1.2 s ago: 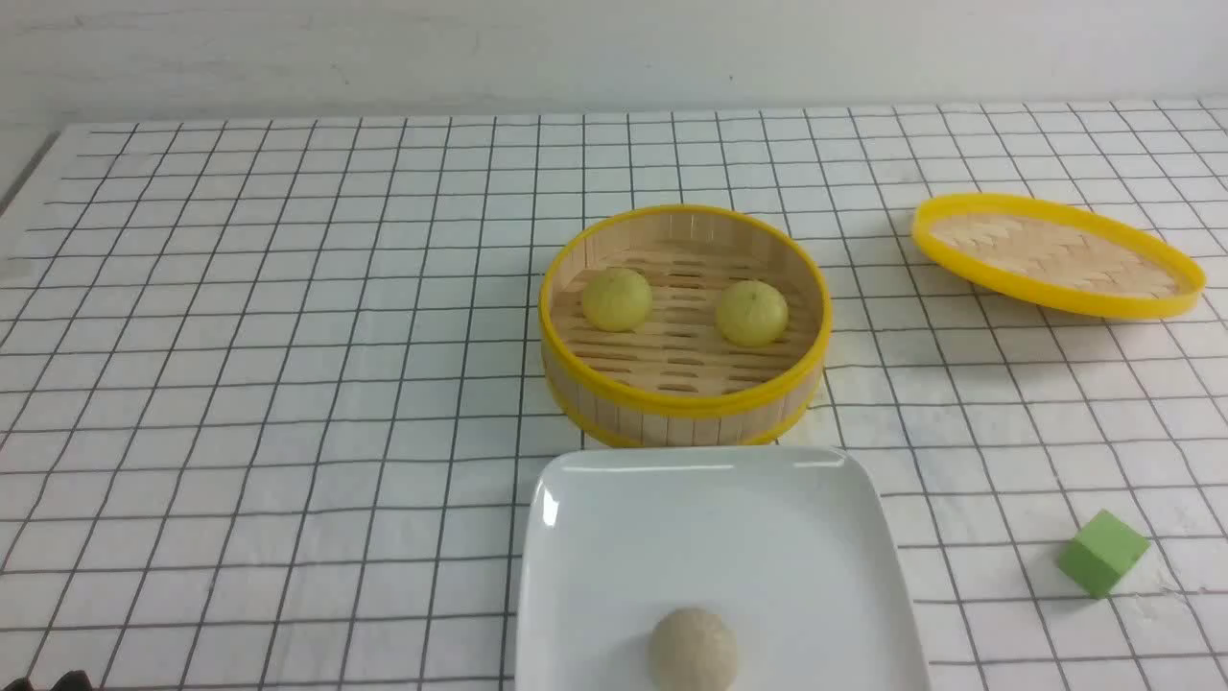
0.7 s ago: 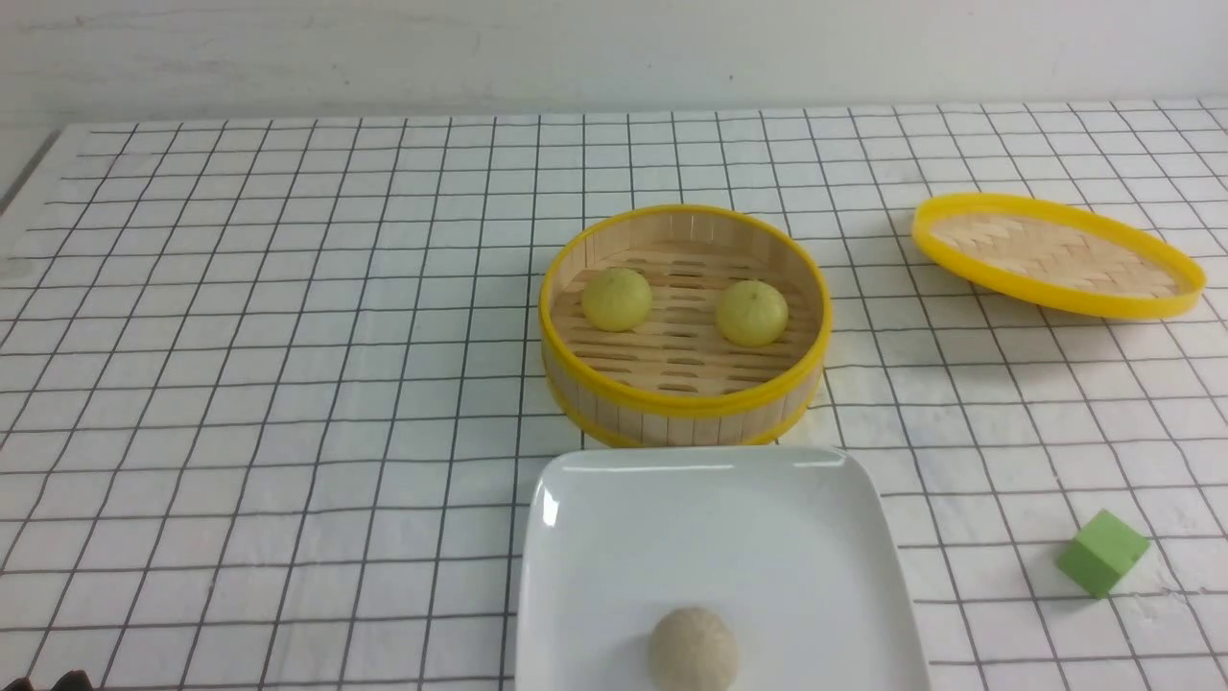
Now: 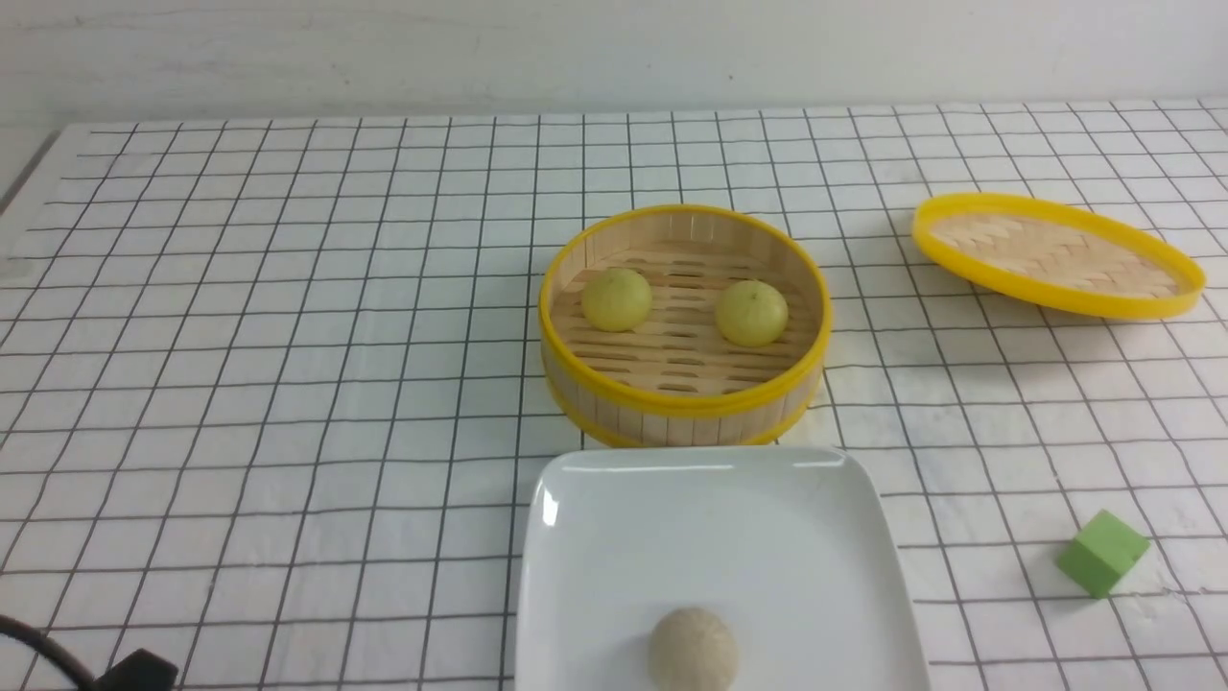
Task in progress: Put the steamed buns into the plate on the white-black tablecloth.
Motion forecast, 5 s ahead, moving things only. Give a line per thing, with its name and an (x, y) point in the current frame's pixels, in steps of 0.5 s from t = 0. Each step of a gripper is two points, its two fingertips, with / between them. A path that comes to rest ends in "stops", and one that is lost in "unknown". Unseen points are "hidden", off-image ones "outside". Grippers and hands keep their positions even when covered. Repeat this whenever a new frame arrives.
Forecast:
yellow steamed bun: (752, 313) (752, 313) (752, 313) (752, 313) (752, 313) (762, 375) (788, 531) (797, 577) stops
yellow steamed bun: (616, 298) (616, 298) (616, 298) (616, 298) (616, 298) (616, 298) (616, 298) (616, 298) (616, 298) (616, 299) (608, 251)
robot's left gripper: outside/(143, 673) (104, 638)/(107, 619) outside outside outside outside (182, 672)/(254, 651) (246, 544)/(249, 543) (558, 316)/(589, 313) (583, 271)/(638, 272) (607, 263)/(610, 263)
robot's right gripper: outside outside outside (799, 447)/(841, 441) (729, 295)/(771, 279) (779, 242)/(782, 241) (787, 555)/(812, 542) (1072, 482)/(1079, 478) (1224, 614)/(1224, 614) (1206, 597)/(1207, 596) (1204, 597)/(1207, 595)

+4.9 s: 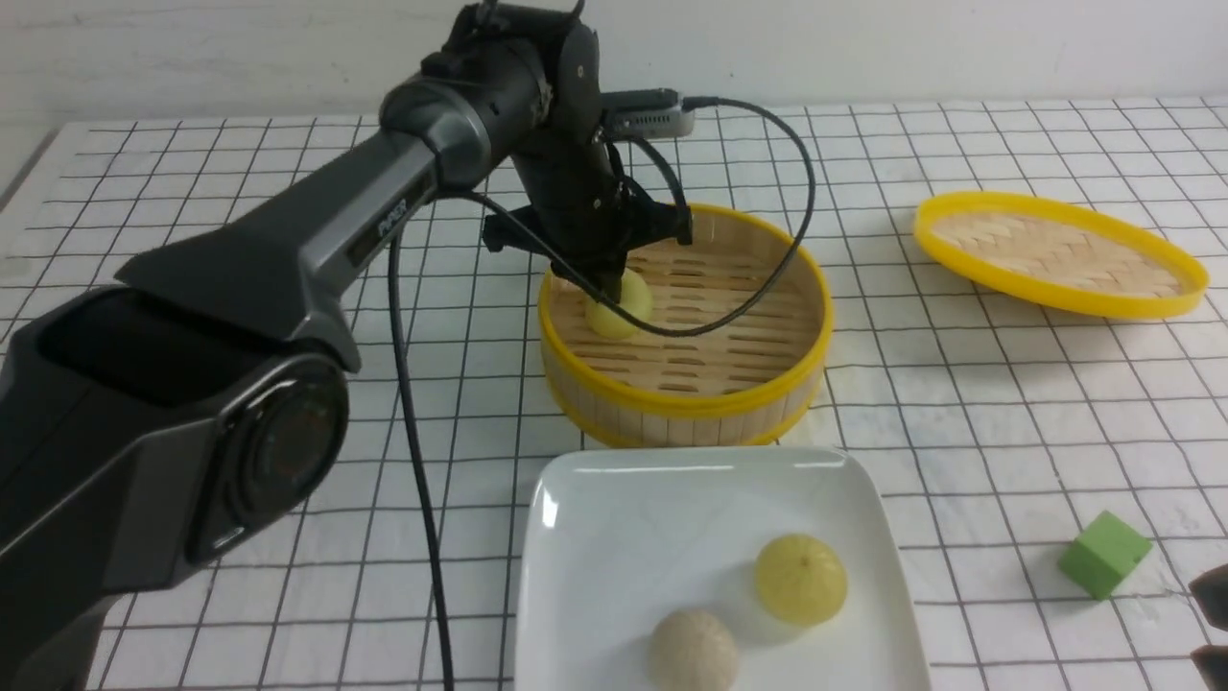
yellow steamed bun: (616, 301) (611, 306) (638, 542) stops
robot's left gripper: (610, 292)/(613, 292) (604, 275)/(607, 276) (632, 517)/(661, 522) (593, 475)/(664, 492) (626, 484)/(626, 484) (627, 483)/(627, 483) (603, 439)/(605, 439) (369, 347)/(375, 349) (337, 507)/(344, 507) (311, 562)/(320, 563) (60, 671)/(73, 669)
robot's right gripper: (1204, 597)/(1207, 595) (1203, 597)/(1207, 595) outside outside outside outside outside outside stops

